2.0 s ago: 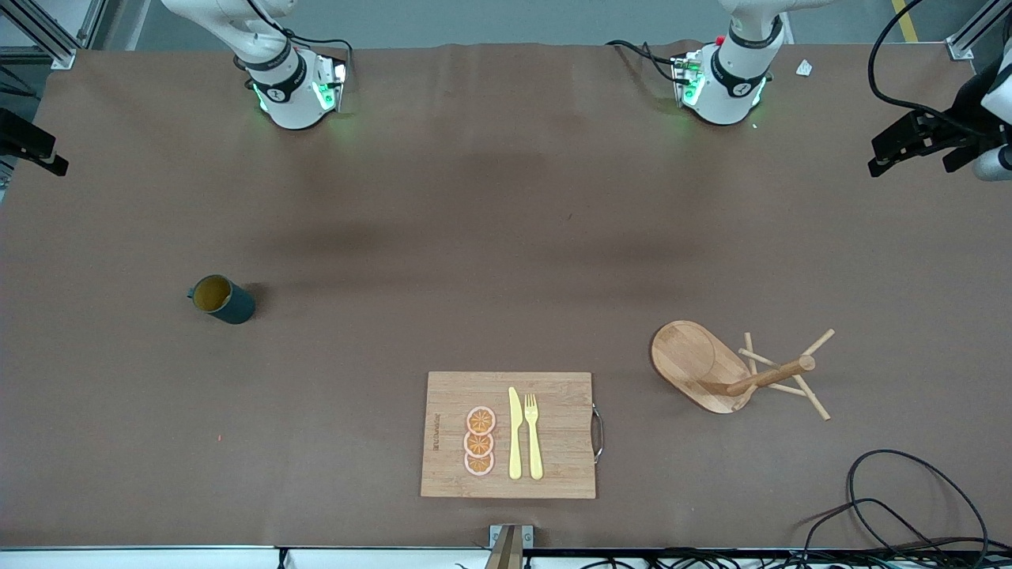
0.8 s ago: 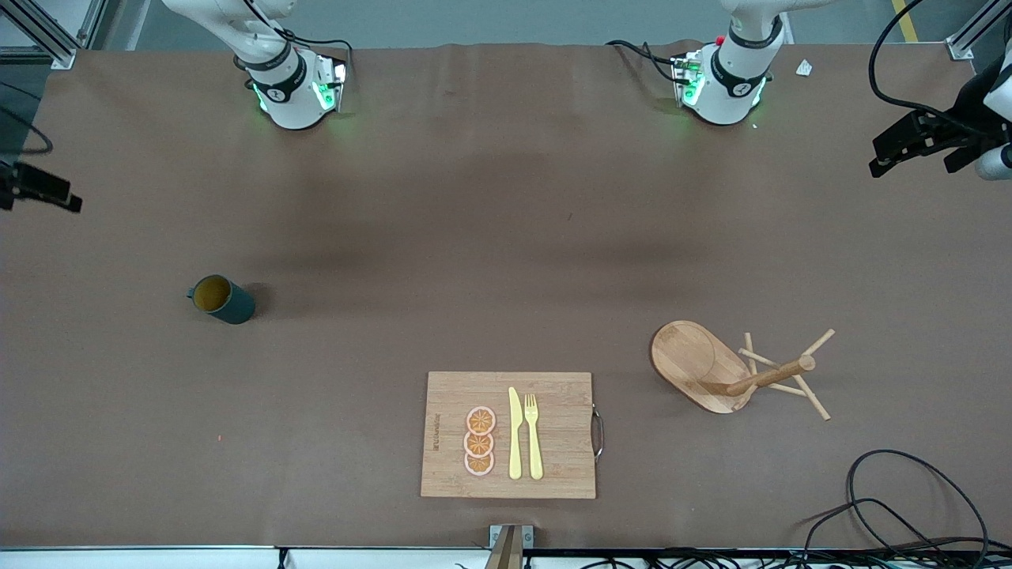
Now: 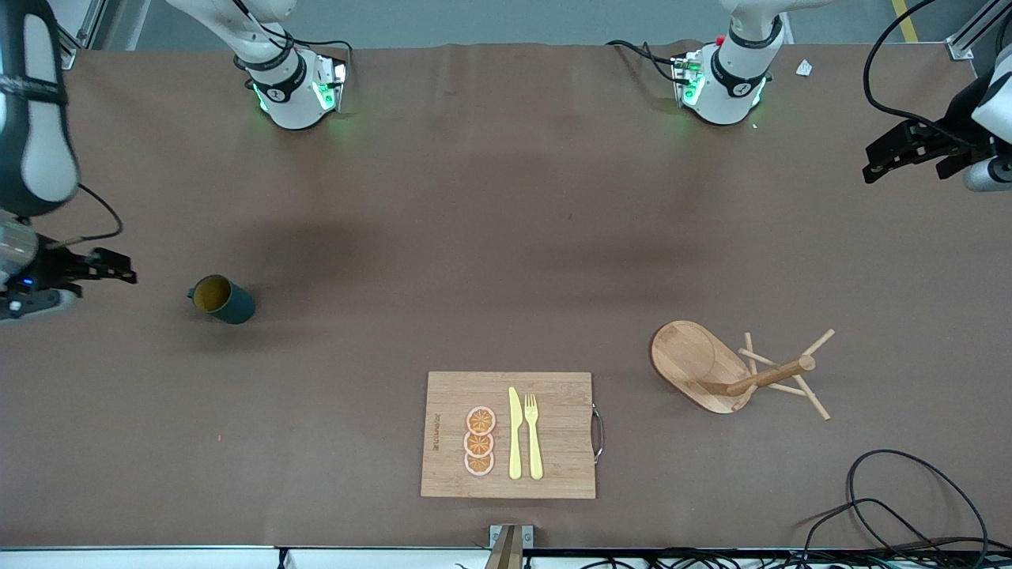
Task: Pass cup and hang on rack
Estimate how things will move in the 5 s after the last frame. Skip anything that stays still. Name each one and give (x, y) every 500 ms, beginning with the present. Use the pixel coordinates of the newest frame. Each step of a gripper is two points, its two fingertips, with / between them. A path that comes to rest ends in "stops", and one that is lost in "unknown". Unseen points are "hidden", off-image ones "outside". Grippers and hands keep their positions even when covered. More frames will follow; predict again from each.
dark teal mug: (223, 299) (223, 299) (224, 300) (224, 301) (229, 303) (254, 304) (333, 295) (438, 276) (498, 272) (521, 270) (522, 270)
robot's left gripper: (871, 176)/(939, 172) (865, 181)/(933, 177) (868, 182)/(935, 177) (870, 189)/(938, 184) (871, 192)/(939, 188) (871, 193)/(938, 189) (853, 191)/(922, 189) (739, 218)/(804, 223) (706, 247)/(767, 246) (702, 259)/(762, 258) (688, 268)/(746, 264)
robot's right gripper: (78, 290)/(129, 278) (148, 308)/(188, 290) (182, 318)/(209, 305) (201, 313)/(202, 312) (201, 313)/(203, 312) (236, 312)/(238, 311) (309, 305)/(311, 304) (431, 275)/(434, 274) (496, 277)/(498, 276) (502, 272)/(505, 272) (496, 278)/(516, 274)

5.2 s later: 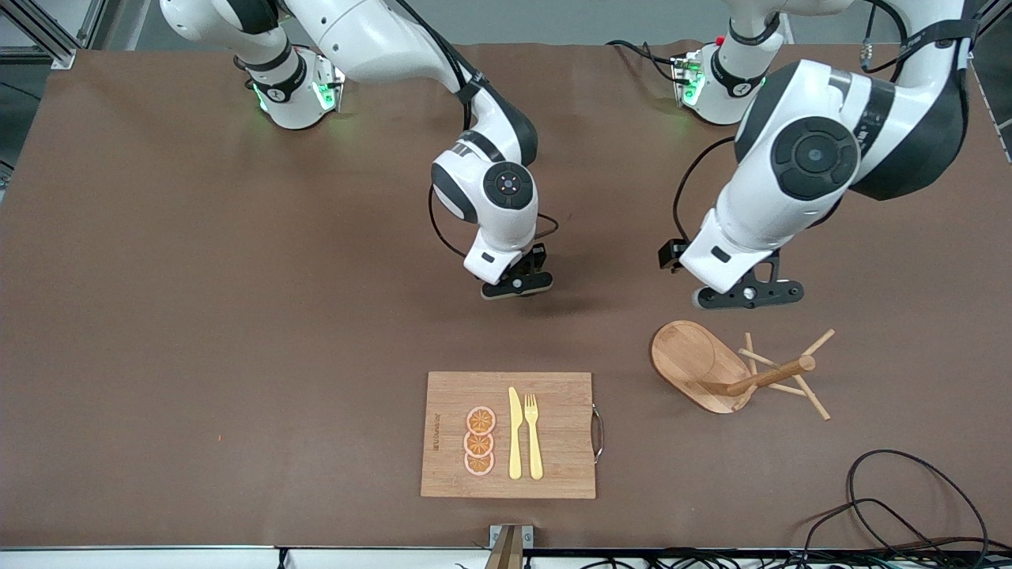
dark teal mug: (522, 270) (522, 270) (522, 270) (522, 270) (522, 270) (522, 270) (522, 270) (522, 270) (522, 271) (523, 274) (543, 287)
robot's left gripper: (676, 268)/(734, 263) (639, 264)/(695, 254) (581, 247)/(633, 232) (514, 241)/(558, 218) (477, 245)/(513, 218) (467, 246)/(496, 220) (475, 257)/(499, 236) (491, 262)/(508, 245) (500, 262)/(511, 251) (501, 265)/(507, 259) (515, 272)/(522, 265)
robot's right gripper: (492, 278)/(522, 273) (447, 289)/(494, 283) (284, 312)/(336, 312) (175, 300)/(229, 302) (114, 303)/(170, 307) (96, 300)/(151, 305) (84, 296)/(141, 301) (64, 280)/(123, 285) (52, 261)/(113, 266) (35, 226)/(99, 231) (23, 200)/(89, 206)

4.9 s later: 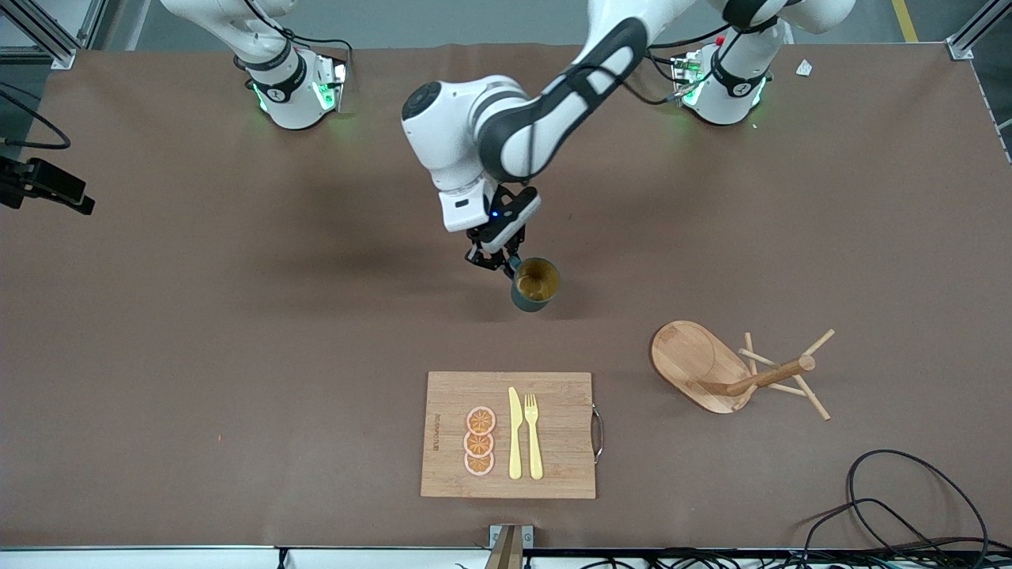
dark teal mug: (534, 284) (579, 296) (624, 303) (668, 309) (703, 321) (715, 333) (716, 338) (724, 344) (745, 345) stops
robot's left gripper: (510, 273)/(517, 265) (554, 272)/(562, 264) (653, 296)/(661, 287) (688, 295)/(694, 285) (714, 316)/(715, 303) (737, 334)/(737, 320) (740, 340)/(740, 327) (745, 347)/(745, 334) (770, 344)/(769, 332) stops
robot's right gripper: (23, 202)/(89, 208) (18, 186)/(85, 192) (20, 178)/(87, 183) (26, 172)/(92, 177) stops

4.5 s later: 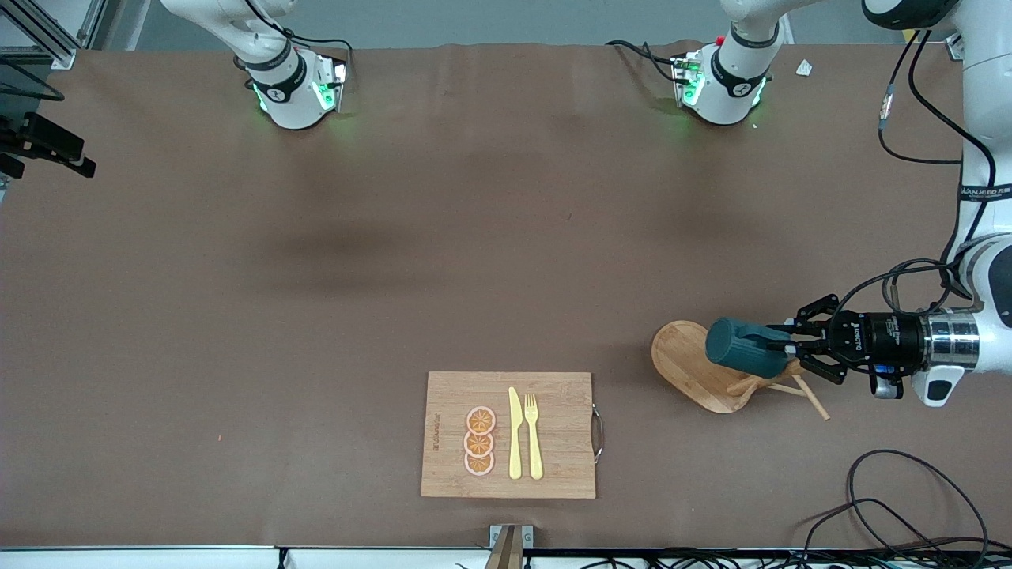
robot's left gripper: (770, 345)/(769, 332) (770, 345)/(769, 333) (772, 346)/(771, 334) (780, 361)/(777, 323) (791, 368)/(785, 313) (772, 337)/(773, 285) (690, 303)/(719, 266) (651, 279)/(706, 257) (680, 261)/(742, 241) (768, 233)/(841, 222) (824, 191)/(899, 181)

